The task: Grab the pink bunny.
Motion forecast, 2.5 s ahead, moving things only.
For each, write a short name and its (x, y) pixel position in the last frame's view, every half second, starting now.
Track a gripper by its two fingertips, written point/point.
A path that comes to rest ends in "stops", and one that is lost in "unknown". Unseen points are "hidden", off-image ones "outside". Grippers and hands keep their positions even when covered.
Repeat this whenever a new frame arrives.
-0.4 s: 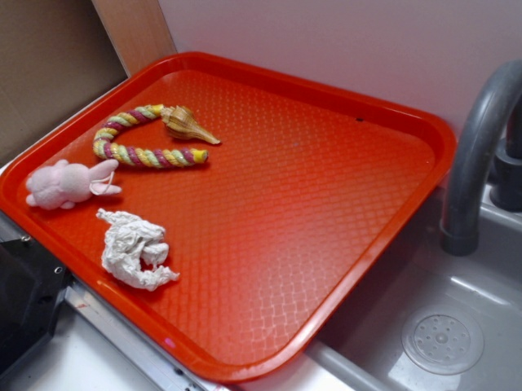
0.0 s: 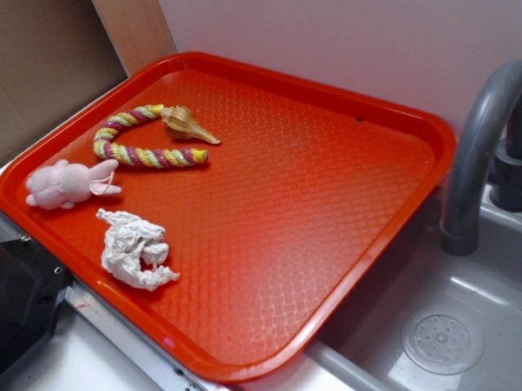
pink plush bunny: (70, 184) (70, 184) (70, 184) (69, 184) (64, 183) (51, 170)
robot's right gripper: outside (15, 55)/(19, 79) (45, 109)/(56, 140) (70, 153)/(87, 190) (74, 173)/(88, 213) (65, 167)/(81, 197)

